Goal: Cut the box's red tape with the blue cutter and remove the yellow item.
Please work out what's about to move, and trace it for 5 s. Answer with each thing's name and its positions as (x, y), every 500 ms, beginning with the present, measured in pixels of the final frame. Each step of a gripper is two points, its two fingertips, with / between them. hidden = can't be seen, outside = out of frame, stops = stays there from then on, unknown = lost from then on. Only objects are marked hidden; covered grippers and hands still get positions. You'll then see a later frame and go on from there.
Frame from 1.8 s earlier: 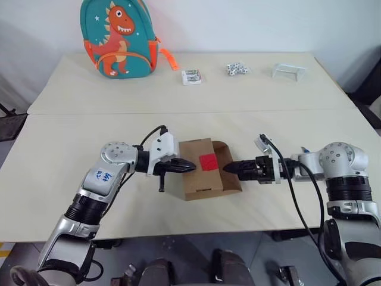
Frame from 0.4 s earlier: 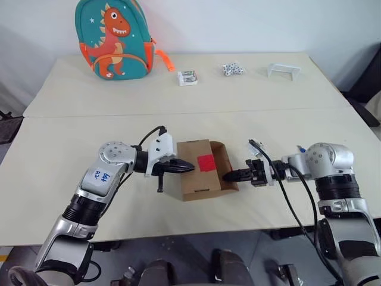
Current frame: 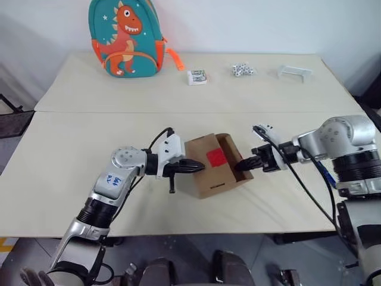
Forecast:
cardboard box with red tape: (217, 165) (230, 157) (240, 151) (243, 149) (240, 148) (236, 148) (229, 153) (223, 159) (224, 160) (226, 158) (229, 155)
left gripper: (205, 167)/(204, 165) (212, 162)/(212, 160) (220, 157)/(219, 155) (221, 160)/(220, 158) (215, 163)/(215, 161) (210, 167)/(209, 165) (199, 170)/(198, 168) (196, 152)/(196, 150) (204, 142)/(203, 140) (213, 148)/(213, 145) (220, 152)/(219, 150)
right gripper: (235, 168)/(235, 166) (247, 159)/(248, 157) (258, 153)/(259, 150) (263, 148)/(263, 145) (257, 146)/(258, 144) (252, 145)/(252, 142) (246, 148)/(246, 146) (239, 157)/(240, 155) (237, 160)/(238, 158) (238, 158)/(238, 156) (239, 154)/(239, 152)

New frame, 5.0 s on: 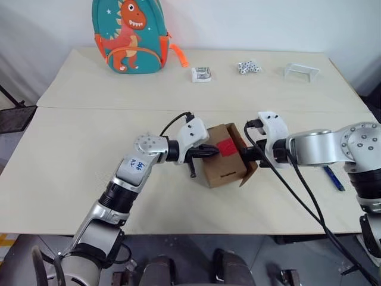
cardboard box with red tape: (229, 155) (244, 148) (247, 146) (244, 147) (243, 147) (243, 146) (257, 140) (266, 135) (262, 137) (262, 137) (266, 137)
left gripper: (220, 152)/(219, 150) (230, 150)/(229, 148) (230, 155)/(230, 153) (224, 156)/(224, 154) (224, 136)/(223, 134) (249, 139)/(248, 137) (240, 147)/(239, 145) (233, 152)/(232, 150) (247, 139)/(246, 137) (263, 134)/(263, 132) (269, 135)/(269, 134)
right gripper: (239, 154)/(239, 152) (254, 144)/(254, 142) (255, 144)/(255, 142) (249, 149)/(250, 147) (246, 155)/(247, 153) (243, 156)/(244, 154) (261, 145)/(262, 143) (273, 137)/(274, 135) (269, 139)/(269, 136) (267, 139)/(267, 136) (275, 136)/(276, 134)

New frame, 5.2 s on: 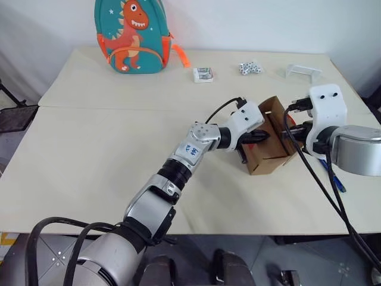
cardboard box with red tape: (268, 136) (271, 136) (275, 143) (276, 145) (264, 145) (250, 146) (242, 147) (237, 147) (237, 143) (235, 141) (232, 145)
left gripper: (270, 136)/(269, 134) (267, 136)/(267, 135) (260, 136)/(259, 135) (257, 138)/(257, 136) (249, 137)/(248, 135) (219, 125)/(218, 123) (234, 131)/(233, 130) (239, 135)/(238, 134) (224, 136)/(224, 134) (210, 141)/(210, 139) (193, 164)/(193, 163)
right gripper: (281, 135)/(282, 132) (287, 133)/(288, 131) (295, 144)/(296, 141) (296, 151)/(297, 148) (286, 147)/(286, 144) (257, 153)/(257, 150) (251, 151)/(252, 149) (253, 147)/(254, 145) (256, 140)/(256, 137) (258, 134)/(258, 132) (263, 135)/(264, 133)

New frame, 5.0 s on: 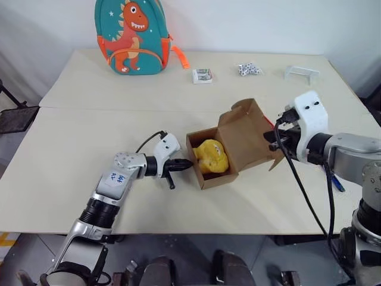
cardboard box with red tape: (232, 145) (232, 154) (231, 150) (233, 146) (233, 146) (236, 145) (236, 145) (242, 146) (233, 146) (240, 145) (240, 145)
yellow plush toy: (211, 157) (211, 161) (210, 162) (208, 163) (208, 163) (210, 163) (210, 163) (215, 164) (222, 133) (113, 163) (101, 177)
left gripper: (193, 164)/(193, 163) (192, 163)/(192, 161) (191, 163)/(186, 154) (177, 160)/(167, 140) (138, 170)/(130, 145) (175, 159)/(170, 131) (214, 167)/(210, 150) (220, 164)/(215, 155) (223, 126)/(222, 122) (114, 159)/(110, 155) (98, 182)/(83, 163)
right gripper: (263, 135)/(264, 133) (261, 150)/(262, 148) (251, 141)/(252, 139) (262, 130)/(283, 123) (278, 145)/(296, 116) (277, 189)/(290, 148) (278, 194)/(292, 153) (276, 190)/(292, 149) (274, 185)/(290, 145) (258, 187)/(268, 146) (258, 194)/(263, 156)

